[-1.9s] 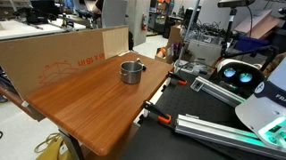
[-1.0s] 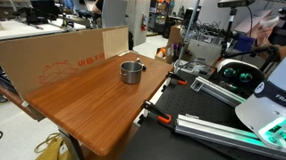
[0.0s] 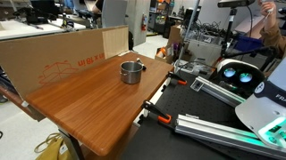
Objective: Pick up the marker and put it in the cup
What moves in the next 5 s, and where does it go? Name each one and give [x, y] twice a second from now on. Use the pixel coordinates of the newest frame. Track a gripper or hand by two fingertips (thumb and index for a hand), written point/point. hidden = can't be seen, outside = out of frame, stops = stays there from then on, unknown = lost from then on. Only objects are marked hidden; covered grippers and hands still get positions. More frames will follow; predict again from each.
operator's hand: [264, 3]/[260, 2] [260, 19]/[255, 17] [254, 31]/[248, 31] [252, 43]/[246, 43] [253, 53]/[247, 54] [255, 57]/[250, 59] [257, 60]/[251, 62] [257, 59]/[251, 61] [256, 57]/[250, 59] [260, 45]/[254, 45] [265, 33]/[260, 32]
gripper: outside [177, 14]/[166, 12] [167, 27]/[155, 26] [157, 36]/[143, 33] [149, 47]/[135, 46] [147, 57]/[134, 58] [145, 60]/[131, 63] [140, 61]/[132, 63] [138, 61]/[135, 62] [137, 60]/[133, 60] [138, 51]/[134, 52]

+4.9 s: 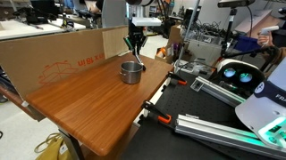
white marker with black cap: [140, 62] [137, 57] [133, 52] [132, 51] [133, 53] [134, 53] [134, 59] [131, 62] stops
operator's hand: [264, 35]/[258, 34] [268, 27]/[263, 26] [272, 19]/[268, 18] [275, 16]/[270, 14] [274, 17]/[270, 15] [269, 25]/[264, 23] [262, 33]/[257, 32] [258, 39]/[253, 38] [258, 40]/[252, 39] [258, 39]/[252, 38] [260, 31]/[254, 30]
gripper: [138, 54]/[134, 55] [140, 43]/[136, 44] [139, 41]/[135, 41] [136, 40]/[132, 40] [137, 40]/[133, 40] [138, 41]/[134, 41] [138, 47]/[134, 48] [135, 51]/[131, 52] [134, 51]/[128, 53] [137, 47]/[124, 51] [137, 46]/[123, 50]

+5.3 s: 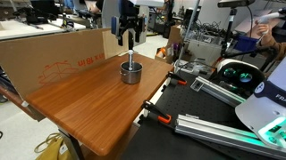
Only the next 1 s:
operator's hand: [261, 25]/[256, 22] [260, 30]/[255, 28] outside
gripper: [137, 42]/[122, 45] [140, 34]/[125, 35] [141, 34]/[125, 36]

